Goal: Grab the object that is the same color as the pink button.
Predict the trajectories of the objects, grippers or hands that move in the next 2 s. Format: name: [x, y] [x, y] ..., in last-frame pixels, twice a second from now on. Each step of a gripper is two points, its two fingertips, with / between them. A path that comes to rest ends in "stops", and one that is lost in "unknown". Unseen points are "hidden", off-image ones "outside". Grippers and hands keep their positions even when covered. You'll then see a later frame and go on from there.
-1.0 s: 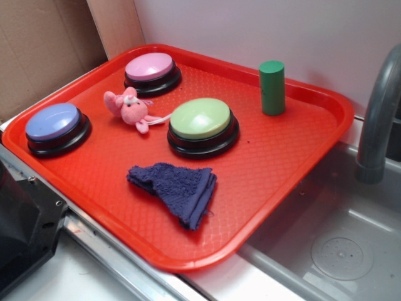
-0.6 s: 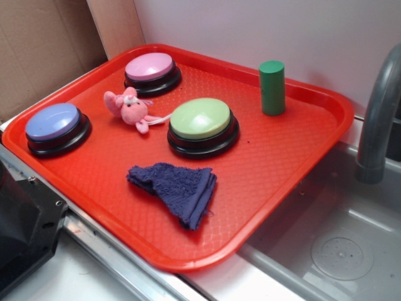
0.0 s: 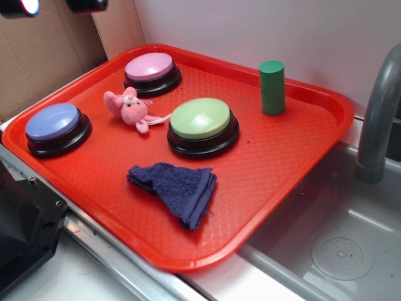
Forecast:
robot's right gripper: [40, 20]/[94, 16] [75, 82]/[127, 70] [95, 105]/[141, 94] [112, 117]/[156, 105] [126, 120]/[156, 112]

